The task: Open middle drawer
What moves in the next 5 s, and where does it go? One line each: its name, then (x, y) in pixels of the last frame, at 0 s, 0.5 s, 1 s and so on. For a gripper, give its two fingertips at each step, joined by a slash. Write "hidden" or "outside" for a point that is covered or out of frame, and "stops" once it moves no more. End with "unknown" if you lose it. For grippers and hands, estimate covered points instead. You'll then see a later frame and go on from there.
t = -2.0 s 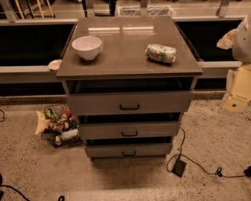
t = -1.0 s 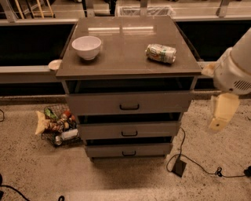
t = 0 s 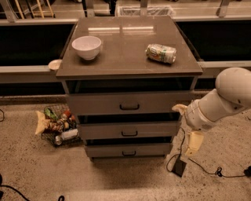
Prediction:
grey drawer with black handle: (129, 128) (129, 128) (129, 128) (129, 128) (129, 128) (129, 128) (129, 128) (129, 128) (129, 130) (129, 133) (129, 133)
robot gripper: (173, 108)/(188, 156) (171, 110)/(187, 157) (167, 113)/(183, 157) (166, 119)/(182, 157) (165, 119)/(180, 155) (162, 119)/(176, 152) (159, 117)/(171, 149) (158, 119)/(163, 145) (157, 124)/(160, 142) (156, 129)/(159, 140) (156, 131)/(158, 138)

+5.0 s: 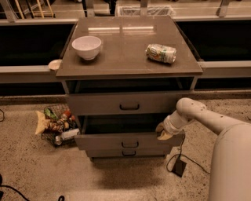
grey drawer with black handle: (129, 133) (129, 134) (129, 134) (129, 134) (130, 135) (130, 136) (130, 137) (130, 141) (130, 143) stops
robot gripper: (156, 131)/(158, 138) (156, 131)/(158, 140) (155, 130)/(160, 146) (153, 127)/(163, 156) (153, 129)/(162, 157) (153, 133)/(159, 154) (154, 137)/(156, 151) (153, 145)/(156, 157) (153, 148)/(156, 160) stops

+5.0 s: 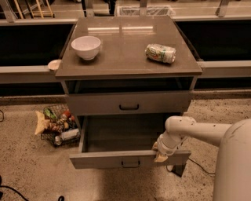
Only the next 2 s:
robot gripper: (153, 149)/(155, 161) (152, 150)/(154, 162) (152, 151)/(154, 164) (152, 152)/(156, 166) (153, 155)/(162, 175)

